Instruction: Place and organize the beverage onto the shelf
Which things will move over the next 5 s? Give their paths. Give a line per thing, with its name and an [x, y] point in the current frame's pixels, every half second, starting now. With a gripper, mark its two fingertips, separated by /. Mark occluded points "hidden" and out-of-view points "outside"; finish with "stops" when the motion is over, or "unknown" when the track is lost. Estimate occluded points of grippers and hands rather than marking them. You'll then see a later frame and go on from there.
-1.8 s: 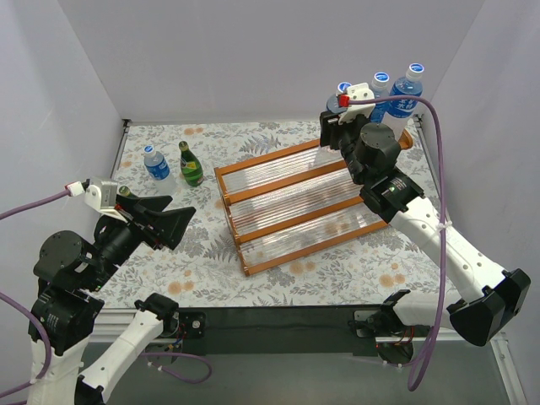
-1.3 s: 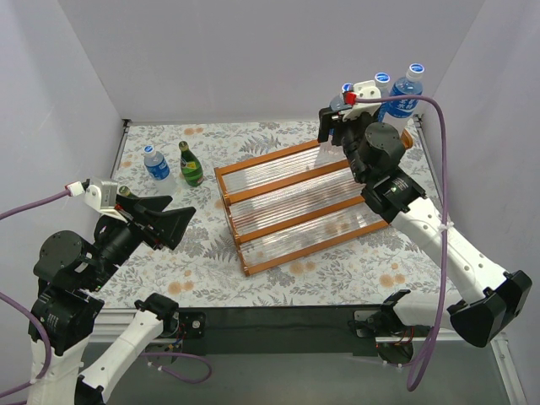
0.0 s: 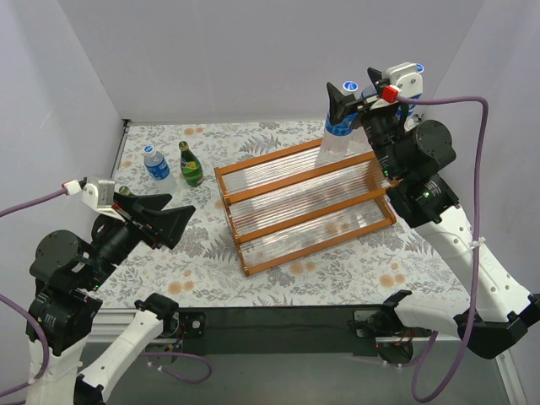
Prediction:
clear bottle with blue label: [159, 170] [159, 170] [159, 170] [159, 170] [159, 170] [159, 170] [159, 170] [160, 170] [161, 178] [172, 193] [185, 201]
robot's left gripper: [172, 194]/[194, 204] [173, 185]/[198, 194] [175, 174]/[203, 177] [173, 162]/[203, 155] [133, 158]/[159, 144] [142, 165]/[158, 156] [139, 152]/[154, 145] [146, 154]/[156, 150] [147, 161]/[156, 158] [157, 174]/[168, 171] [169, 185]/[179, 184]
robot's right gripper: [330, 82]/[369, 68] [348, 82]/[395, 52] [364, 151]/[405, 112] [336, 217]/[351, 180] [330, 234]/[340, 197] [325, 234]/[333, 198] [325, 235]/[333, 199] [326, 236]/[334, 199] [325, 236]/[333, 200] [316, 238]/[316, 200] [280, 243]/[268, 205]

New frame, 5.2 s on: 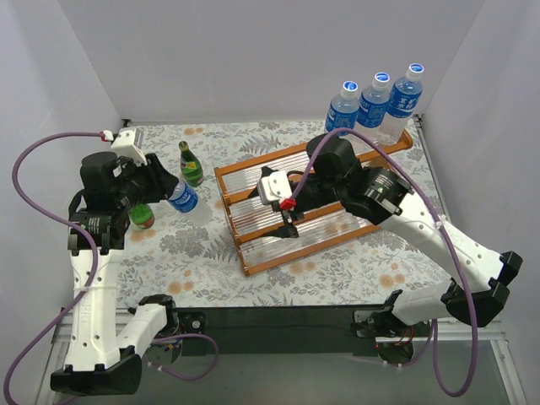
clear bottle with blue label: [185, 200] [186, 201] [186, 201] [186, 199] [182, 196] [179, 200] [174, 208] [174, 194] [216, 151] [261, 140] [301, 130]
robot's left gripper: [167, 180]/[177, 179] [167, 181]/[178, 180] [167, 178]/[177, 177] [164, 174]/[175, 173] [156, 172]/[167, 171] [139, 165]/[162, 161] [99, 151]/[128, 144] [88, 154]/[117, 143] [100, 171]/[128, 161] [111, 176]/[138, 165] [114, 178]/[141, 168]
robot's right gripper: [258, 236]/[248, 198] [210, 233]/[207, 196] [176, 214]/[185, 178] [169, 206]/[181, 173] [163, 201]/[170, 180] [160, 212]/[163, 190] [159, 216]/[161, 194] [157, 203]/[159, 179] [196, 151]/[204, 123] [266, 127]/[283, 109] [288, 122]/[307, 109]

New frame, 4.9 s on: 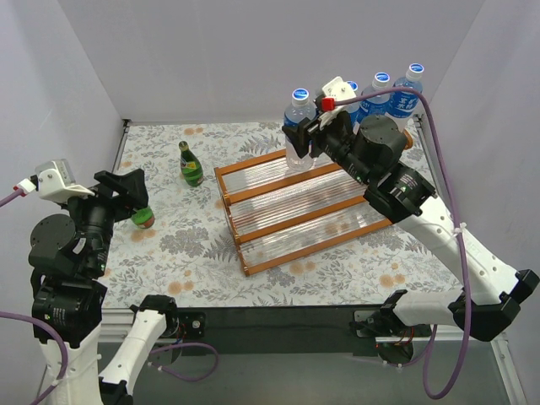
clear bottle with blue label: [300, 131] [306, 127] [307, 126] [306, 127] [308, 129] [311, 132] stops
robot's left gripper: [114, 178]/[140, 168] [115, 179]/[141, 169] [115, 179]/[141, 169] [114, 179]/[141, 169] [115, 179]/[141, 169] [115, 179]/[142, 169] [116, 179]/[142, 169] [117, 179]/[143, 169] [121, 178]/[147, 169] [134, 174]/[162, 165] [157, 161]/[183, 153]
robot's right gripper: [285, 124]/[304, 110] [295, 117]/[315, 107] [296, 116]/[316, 108] [295, 116]/[315, 108] [297, 117]/[317, 109] [300, 120]/[320, 112] [298, 122]/[323, 112] [299, 114]/[327, 102] [299, 102]/[330, 84] [310, 107]/[346, 71] [348, 163]/[384, 127]

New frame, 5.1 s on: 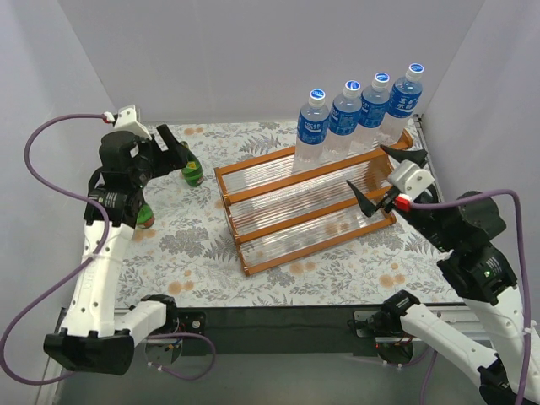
green glass bottle: [191, 165] [191, 165] [191, 165] [191, 165] [191, 165] [189, 168] [178, 164] [171, 147] [175, 136] [193, 129] [220, 133]
robot's left gripper: [159, 156]/[185, 148] [163, 160]/[183, 152] [174, 152]/[192, 148] [179, 153]/[196, 152] [182, 147]/[192, 147] [182, 151]/[189, 150] [168, 146]/[177, 146] [159, 124]/[168, 123] [158, 95]/[169, 94] [180, 86]/[190, 86] [210, 90]/[220, 92]
robot's right gripper: [346, 178]/[378, 145] [337, 222]/[358, 196] [331, 227]/[350, 201] [331, 221]/[349, 197] [331, 220]/[350, 196] [332, 216]/[350, 192] [332, 212]/[351, 188] [333, 209]/[351, 185] stops

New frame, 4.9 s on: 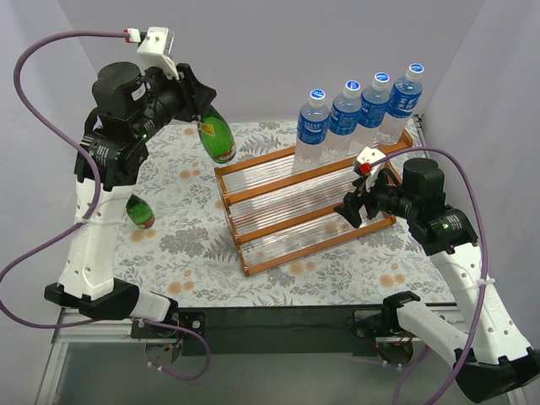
green glass bottle: [214, 132] [254, 144] [275, 146] [279, 145] stops
robot's left gripper: [205, 89]/[215, 91] [254, 103]/[264, 106] [286, 112]/[295, 117] [284, 109]/[294, 114] [285, 110]/[295, 115] [283, 105]/[298, 112] [268, 92]/[295, 102] [214, 91]/[250, 99] [161, 183]/[195, 177] [154, 198]/[189, 188] [129, 189]/[158, 172]
robot's right gripper: [334, 207]/[352, 184] [335, 206]/[353, 183] [336, 206]/[354, 182] [336, 206]/[355, 182] [336, 206]/[355, 182] [337, 206]/[356, 182] [337, 206]/[356, 182] [338, 212]/[355, 185] [343, 228]/[355, 203] [348, 244]/[360, 221] [348, 243]/[362, 221]

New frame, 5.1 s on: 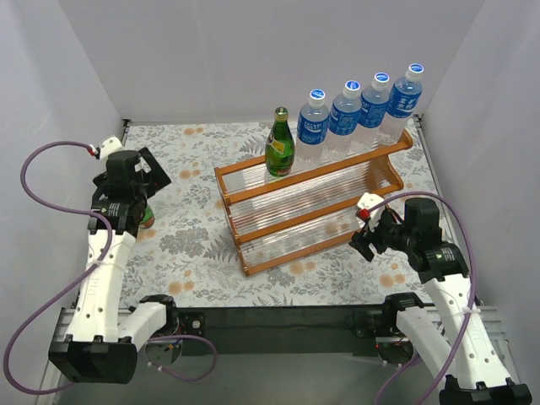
green glass bottle: [138, 208] [138, 208] [138, 208] [139, 207] [149, 203] [162, 188] [177, 163] [185, 148] [198, 140] [218, 140] [233, 146]
robot's left gripper: [129, 192]/[158, 174] [120, 207]/[146, 187] [117, 203]/[138, 187] [121, 193]/[130, 187] [131, 192]/[138, 188] [155, 166]/[164, 165] [167, 133]/[176, 133] [177, 111]/[186, 112] [193, 100]/[203, 101] [223, 97]/[233, 100] [239, 105]/[249, 109]

